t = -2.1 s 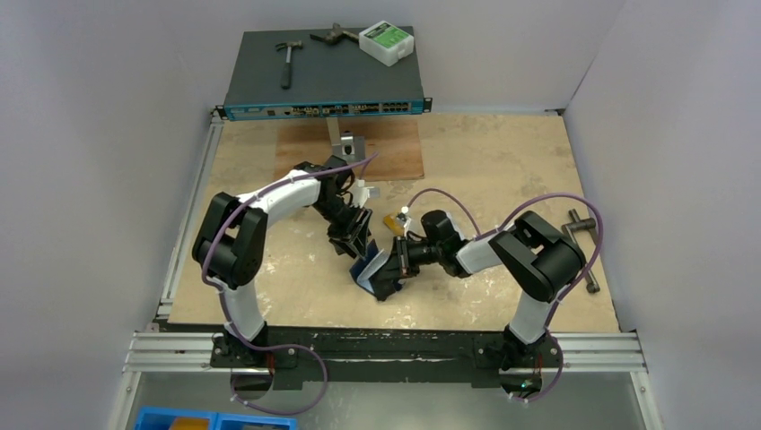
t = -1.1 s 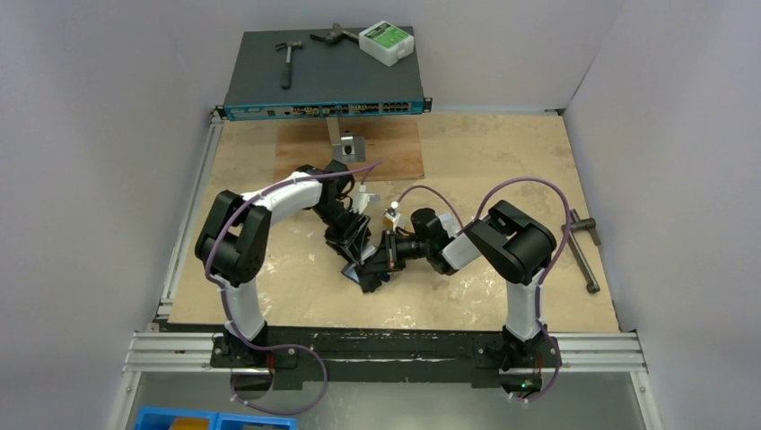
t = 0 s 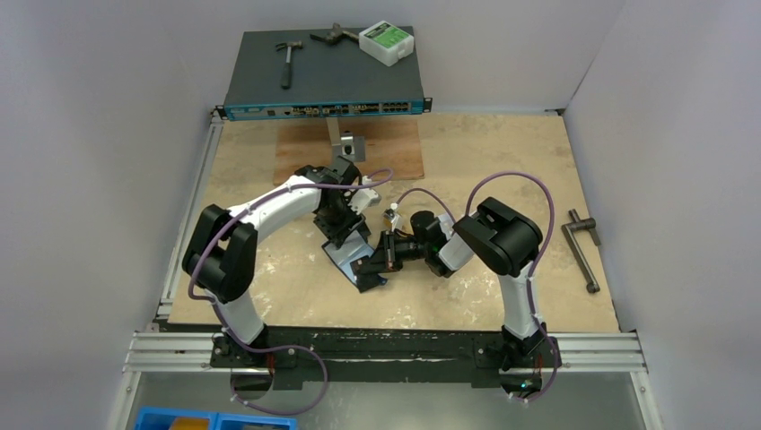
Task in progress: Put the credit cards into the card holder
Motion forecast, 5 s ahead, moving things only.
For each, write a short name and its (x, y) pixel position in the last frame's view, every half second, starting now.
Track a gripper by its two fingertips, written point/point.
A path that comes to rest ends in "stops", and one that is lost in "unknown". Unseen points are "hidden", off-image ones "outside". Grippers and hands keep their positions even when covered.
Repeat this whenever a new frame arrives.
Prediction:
black credit card: (366, 276) (366, 276) (368, 278) (380, 291) (386, 298) (386, 298) (387, 299) (387, 298) (383, 290) (376, 276) (373, 268)
robot's left gripper: (331, 238)/(339, 247) (334, 242)/(341, 249) (342, 246)/(343, 247) (348, 255)/(349, 255) stops
robot's right gripper: (361, 271)/(361, 271) (361, 271)/(361, 271) (362, 273)/(362, 273) (376, 288)/(376, 288) (382, 293)/(382, 293) (382, 293)/(382, 293) (382, 293)/(382, 293) (382, 293)/(382, 293) (377, 281)/(377, 281) (373, 272)/(373, 273) (367, 262)/(368, 262)

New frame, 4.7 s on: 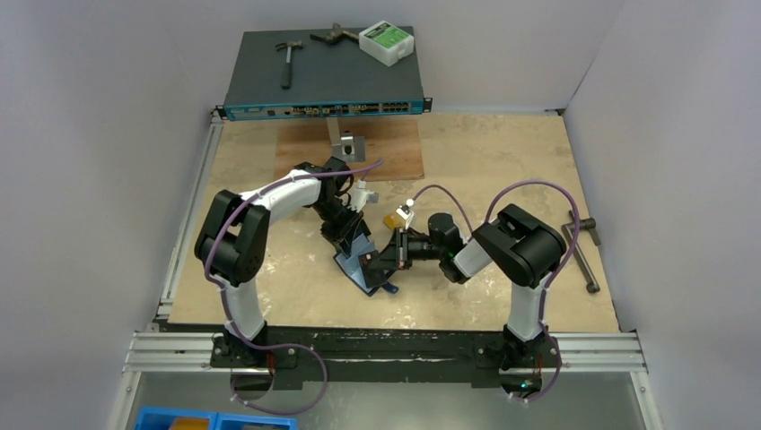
black credit card: (373, 270) (373, 267) (375, 271) (370, 259) (373, 264) (367, 251) (370, 254) (379, 260) (374, 246) (381, 256) (390, 281)
robot's right gripper: (369, 265)/(369, 265) (368, 263)/(369, 263) (370, 266)/(371, 266) (366, 255)/(366, 255) (370, 259)/(370, 259) (363, 246)/(363, 246) (367, 251)/(367, 251) (376, 257)/(376, 257) (369, 238)/(370, 238) (379, 256)/(380, 256) (385, 275)/(386, 275)

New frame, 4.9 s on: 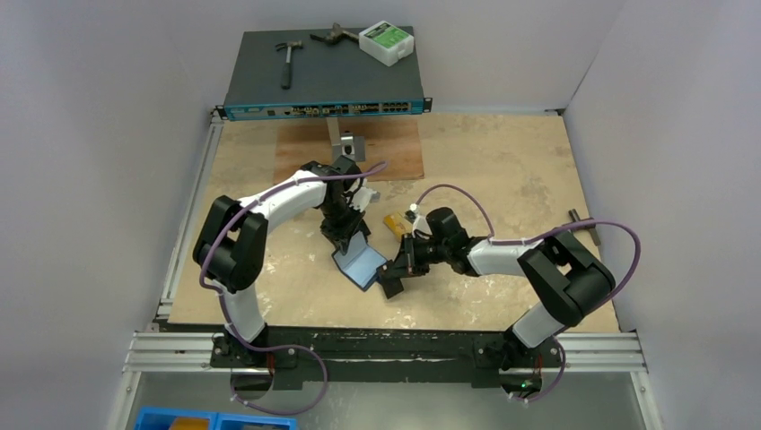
black credit card: (390, 280) (389, 284) (388, 284) (386, 283) (384, 282) (378, 272) (372, 267) (368, 264) (366, 263) (366, 266) (373, 272)
robot's right gripper: (386, 275)/(387, 276) (384, 279)/(385, 279) (383, 280)/(384, 280) (382, 278)/(382, 278) (380, 276)/(380, 276) (373, 268)/(374, 268) (368, 263)/(368, 263) (362, 259)/(363, 260) (361, 258)/(361, 258) (361, 262)/(361, 263) (369, 269)/(369, 269)

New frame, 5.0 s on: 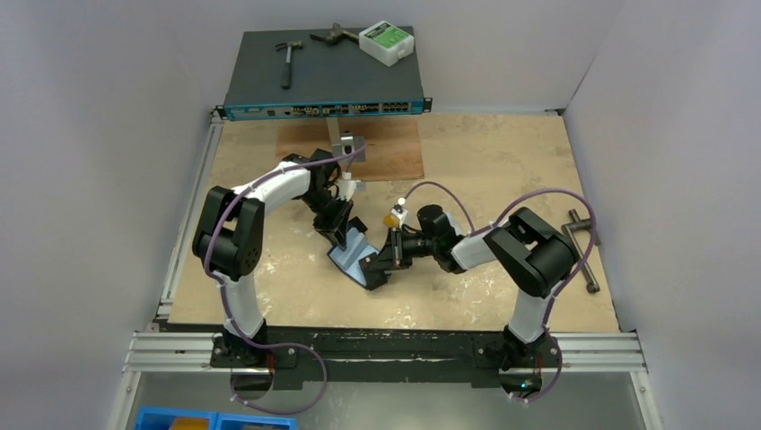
blue card holder: (356, 258) (358, 259) (356, 255) (365, 257) (379, 258) (386, 259) (386, 261) (389, 265) (388, 267) stops
black credit card: (373, 272) (364, 244) (373, 253) (387, 248) (389, 247) (389, 256) (394, 265) (396, 269) stops
robot's left gripper: (344, 248)/(345, 248) (345, 246)/(346, 246) (345, 244)/(346, 245) (350, 243)/(351, 244) (367, 249)/(368, 249) (369, 255)/(370, 255) (366, 257)/(372, 256) (369, 245)/(374, 243) (372, 248)/(373, 248) (368, 256)/(369, 255) (367, 254)/(368, 254)
robot's right gripper: (369, 267)/(370, 267) (360, 239)/(360, 239) (369, 251)/(370, 251) (388, 257)/(389, 257) (384, 235)/(385, 236) (391, 257)/(392, 258) (390, 261)/(391, 262) (394, 265)/(394, 265) (392, 266)/(393, 266) (395, 266)/(398, 267) (398, 268)/(402, 270)

